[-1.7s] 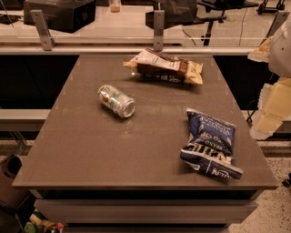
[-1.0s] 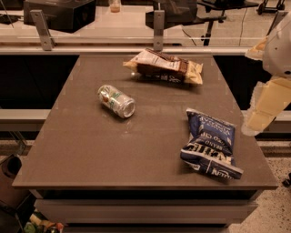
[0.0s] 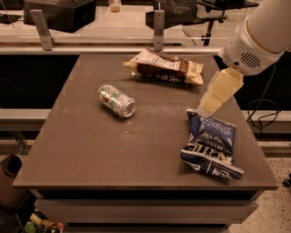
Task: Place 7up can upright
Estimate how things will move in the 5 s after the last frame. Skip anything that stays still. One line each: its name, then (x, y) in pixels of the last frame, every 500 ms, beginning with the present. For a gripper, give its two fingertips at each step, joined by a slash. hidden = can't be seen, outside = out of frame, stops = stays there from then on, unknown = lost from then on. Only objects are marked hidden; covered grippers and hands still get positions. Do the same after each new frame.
robot gripper with yellow fingers: (202, 113)/(219, 54) (179, 103)/(202, 51) (164, 96)/(190, 50) (152, 92)/(180, 48) (136, 91)/(166, 50) (120, 93)/(153, 54) (109, 96)/(151, 59) (103, 99)/(150, 65) (100, 103)/(147, 71) (97, 107)/(142, 76) (94, 111)/(138, 81)

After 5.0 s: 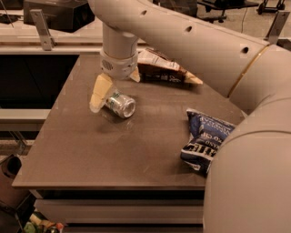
silver and green 7up can: (116, 101) (116, 101) (116, 101) (117, 101) (117, 101) (116, 101) (115, 101) (116, 100) (121, 95) (125, 87) (126, 78)
robot gripper with yellow fingers: (94, 111)/(138, 81) (93, 111)/(140, 83) (92, 111)/(141, 85) (95, 111)/(138, 88) (106, 110)/(129, 95) (107, 110)/(127, 95) (107, 110)/(126, 96) (108, 109)/(128, 95) (113, 104)/(132, 90) (116, 96)/(135, 83) (117, 86)/(134, 74)

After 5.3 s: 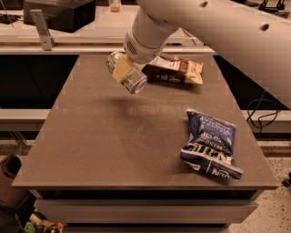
silver and green 7up can: (126, 73) (125, 72) (125, 72) (124, 72) (123, 72) (120, 75) (116, 77) (114, 80) (113, 81) stops
robot gripper with yellow fingers: (116, 80)/(133, 68) (115, 79)/(131, 67) (114, 78)/(130, 66) (113, 78)/(129, 66) (113, 78)/(128, 66) (110, 80)/(125, 69) (106, 83)/(121, 71) (104, 85)/(118, 75) (103, 86)/(117, 77) stops

